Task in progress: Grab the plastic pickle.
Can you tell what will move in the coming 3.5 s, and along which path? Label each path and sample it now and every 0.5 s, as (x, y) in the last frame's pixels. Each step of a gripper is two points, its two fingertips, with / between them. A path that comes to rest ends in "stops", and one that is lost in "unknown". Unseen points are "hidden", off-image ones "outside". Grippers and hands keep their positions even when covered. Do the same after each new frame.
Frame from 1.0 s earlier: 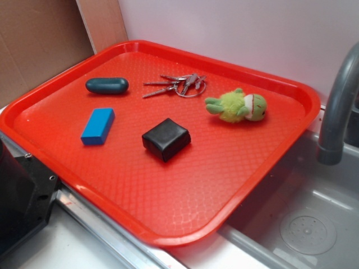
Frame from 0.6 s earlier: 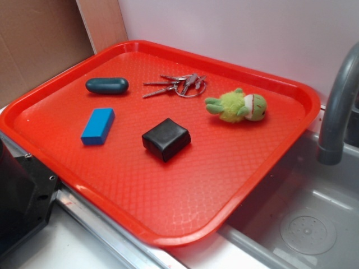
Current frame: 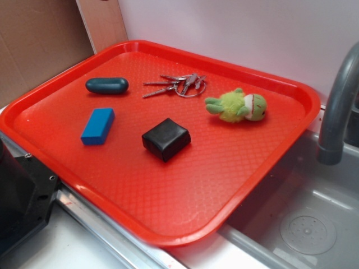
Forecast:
dark green plastic pickle: (107, 86) (107, 86) (107, 86) (107, 86) (106, 87) (98, 79) (86, 63) (53, 16)
robot's right gripper: outside (93, 29)/(89, 45) (103, 51)/(95, 70) (128, 64)/(121, 82) (129, 78)/(124, 97) (124, 83)/(122, 96) (105, 55)/(111, 66) outside

